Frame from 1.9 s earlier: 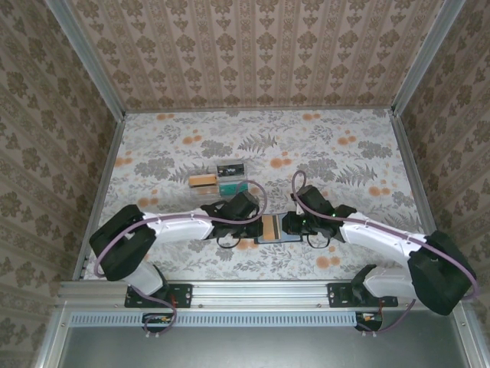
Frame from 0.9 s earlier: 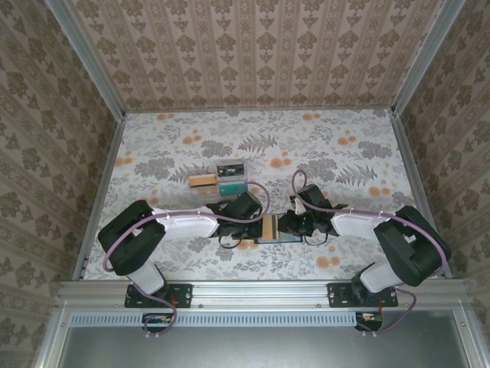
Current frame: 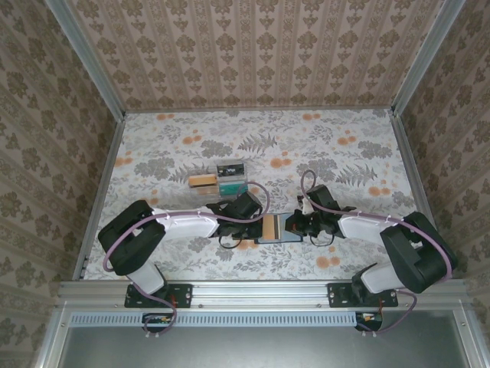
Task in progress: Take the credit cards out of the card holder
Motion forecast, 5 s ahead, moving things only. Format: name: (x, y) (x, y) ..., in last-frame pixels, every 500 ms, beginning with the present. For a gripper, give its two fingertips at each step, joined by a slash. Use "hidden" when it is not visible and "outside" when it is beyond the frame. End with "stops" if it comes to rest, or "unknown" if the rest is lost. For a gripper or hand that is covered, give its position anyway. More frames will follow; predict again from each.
orange card with black stripe: (271, 227) (271, 227) (271, 227) (272, 227) (276, 227) (285, 226) (291, 219) (284, 205) (274, 202) (268, 200) (255, 195)
robot's left gripper: (259, 233)/(259, 233) (259, 233)/(259, 233) (259, 233)/(259, 233) (258, 233)/(258, 233) (258, 233)/(258, 233) (258, 233)/(258, 233) (253, 229)/(260, 228) (253, 205)/(260, 202) (259, 203)/(263, 201) (262, 202)/(263, 202) (257, 203)/(257, 203)
robot's right gripper: (284, 228)/(285, 228) (281, 227)/(284, 228) (278, 228)/(281, 229) (276, 228)/(278, 229) (280, 227)/(280, 227) (291, 229)/(292, 229) (302, 226)/(302, 226) (292, 206)/(292, 206) (281, 202)/(281, 203) (276, 202)/(276, 202) (272, 201)/(283, 206)

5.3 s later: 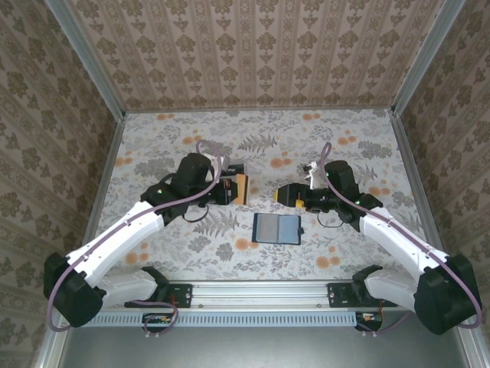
orange card with black stripe: (241, 189) (207, 182) hidden hidden (205, 187) (205, 186) (204, 185) stops
robot's left gripper: (238, 190)/(238, 190) (198, 179)/(198, 179) (199, 183)/(199, 183) (203, 181)/(203, 181) (199, 181)/(199, 181) (200, 182)/(200, 182) (201, 182)/(201, 182) (202, 178)/(202, 182) (201, 171)/(204, 181) (186, 155)/(212, 170) (196, 184)/(213, 183)
robot's right gripper: (274, 196)/(290, 201) (277, 194)/(295, 196) (276, 190)/(294, 192) (274, 190)/(293, 191) (274, 190)/(292, 192) (273, 190)/(292, 192) (273, 191)/(292, 193) (273, 190)/(291, 193) (272, 190)/(291, 192) (266, 202)/(286, 202) (279, 217)/(298, 218)

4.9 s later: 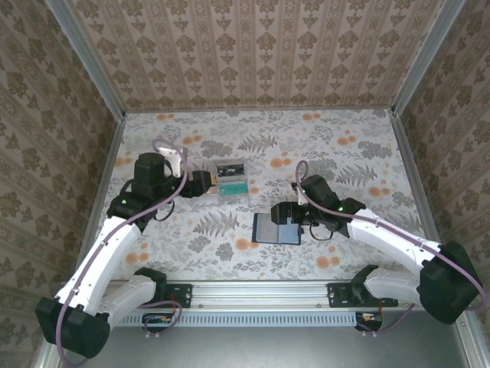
robot's left gripper: (188, 174)/(209, 175) (227, 207)/(240, 207) (252, 222)/(261, 222) (259, 227)/(266, 226) (257, 228)/(265, 227) (259, 229)/(267, 228) (262, 229)/(275, 228) (266, 228)/(280, 227) (267, 227)/(283, 226) (260, 228)/(276, 227) (258, 230)/(274, 229)
robot's right gripper: (273, 215)/(295, 215) (294, 227)/(301, 227) (294, 234)/(298, 234) stops

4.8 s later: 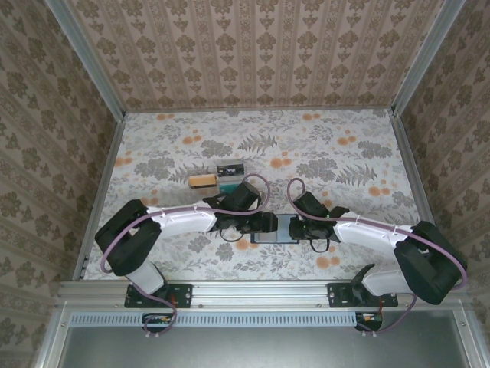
robot's left gripper: (259, 228)/(275, 227) (258, 229)/(274, 228) (256, 230)/(271, 229) (259, 230)/(275, 229) (259, 229)/(280, 228) (265, 225)/(286, 225) (264, 225)/(285, 225) (259, 223)/(268, 223) (261, 228)/(262, 228) stops
robot's right gripper: (293, 231)/(296, 231) (292, 231)/(295, 231) (291, 230)/(294, 230) (291, 230)/(294, 230) (291, 230)/(294, 230) (290, 230)/(294, 230) (292, 230)/(298, 230) (293, 225)/(299, 225) (278, 228)/(281, 229) stops

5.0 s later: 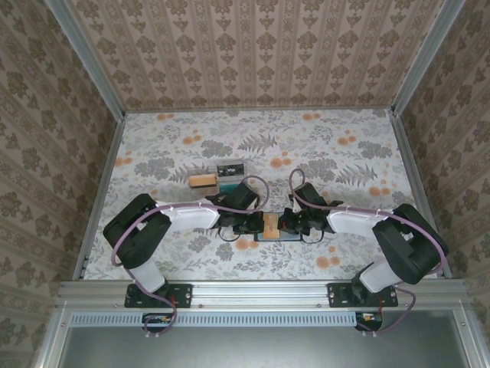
orange VIP card: (271, 226) (276, 226) (276, 226) (275, 226) (275, 226) (281, 226) (290, 222) (286, 210) (276, 201) (269, 199) (261, 197)
robot's left gripper: (261, 230)/(261, 230) (261, 230)/(261, 230) (261, 230)/(261, 230) (261, 230)/(261, 230) (261, 230)/(261, 230) (261, 230)/(261, 230) (260, 229)/(262, 229) (254, 203)/(262, 200) (261, 199)/(265, 196) (263, 199)/(264, 198) (259, 199)/(259, 199)
robot's right gripper: (278, 228)/(279, 228) (285, 227)/(286, 227) (289, 227)/(289, 227) (282, 228)/(284, 229) (281, 228)/(282, 229) (289, 227)/(289, 227) (298, 226)/(298, 226) (293, 210)/(293, 210) (281, 202)/(282, 202) (276, 200)/(276, 200) (271, 201)/(281, 204)

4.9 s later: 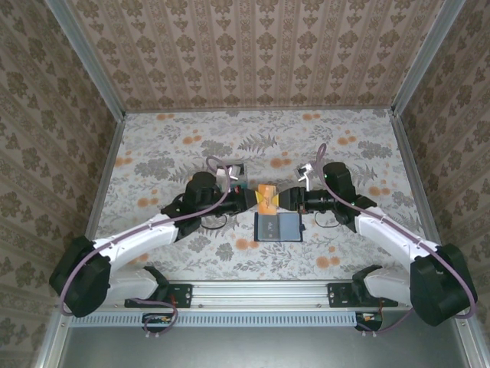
orange VIP card: (267, 199) (237, 187) (210, 180) hidden hidden (207, 186) (206, 186) (206, 186) (205, 184) stops
robot's left gripper: (261, 198)/(261, 198) (240, 191)/(240, 191) (206, 181)/(206, 181) (203, 184)/(203, 184) (205, 185)/(205, 185) (205, 181)/(205, 181) (202, 182)/(202, 182) (203, 179)/(203, 184) (201, 174)/(202, 181) (192, 151)/(205, 178) (194, 160)/(206, 186)
robot's right gripper: (273, 201)/(279, 203) (275, 199)/(290, 202) (277, 193)/(295, 194) (275, 187)/(293, 188) (272, 184)/(290, 185) (272, 184)/(290, 186) (271, 184)/(289, 186) (271, 184)/(289, 186) (271, 184)/(289, 187) (268, 187)/(286, 189) (263, 191)/(282, 192)

